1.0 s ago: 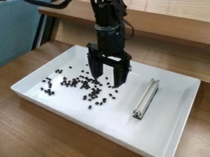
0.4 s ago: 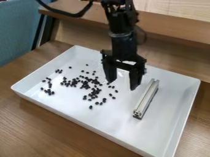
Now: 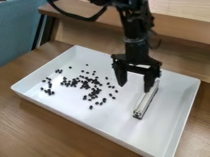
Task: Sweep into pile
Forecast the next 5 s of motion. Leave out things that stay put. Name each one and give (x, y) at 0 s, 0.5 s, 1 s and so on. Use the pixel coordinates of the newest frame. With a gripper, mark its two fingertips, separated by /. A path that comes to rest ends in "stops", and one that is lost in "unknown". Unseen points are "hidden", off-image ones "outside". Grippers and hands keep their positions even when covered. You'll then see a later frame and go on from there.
silver aluminum bar: (146, 99) (146, 99) (146, 99) (146, 99) (146, 99) (146, 99) (140, 102) (127, 107) (114, 106) (108, 99) (103, 92)
black beans: (81, 86) (81, 86) (81, 86) (81, 86) (81, 86) (81, 86) (81, 86) (81, 86) (80, 85) (79, 84) (77, 82)
black robot gripper: (122, 86)/(147, 92) (128, 91)/(155, 96) (130, 94)/(156, 99) (132, 97)/(158, 102) (133, 99)/(158, 105) (136, 102)/(154, 107) (133, 106)/(146, 110) (120, 110)/(133, 116) (105, 108)/(116, 114) (100, 101)/(111, 107) (95, 94)/(105, 100)

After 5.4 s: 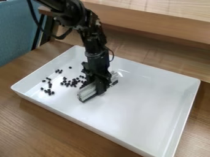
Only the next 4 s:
silver aluminum bar: (98, 87) (85, 84) (77, 80) (75, 77) (75, 78) (75, 79) stops
black beans: (76, 81) (70, 79) (67, 78) stops
black robot gripper: (92, 88)/(101, 94) (78, 85)/(88, 91) (70, 81)/(80, 87) (69, 77)/(79, 83) (66, 78)/(80, 85) (64, 80)/(81, 88) (70, 73)/(87, 78) (80, 65)/(99, 69) (90, 57)/(112, 61)

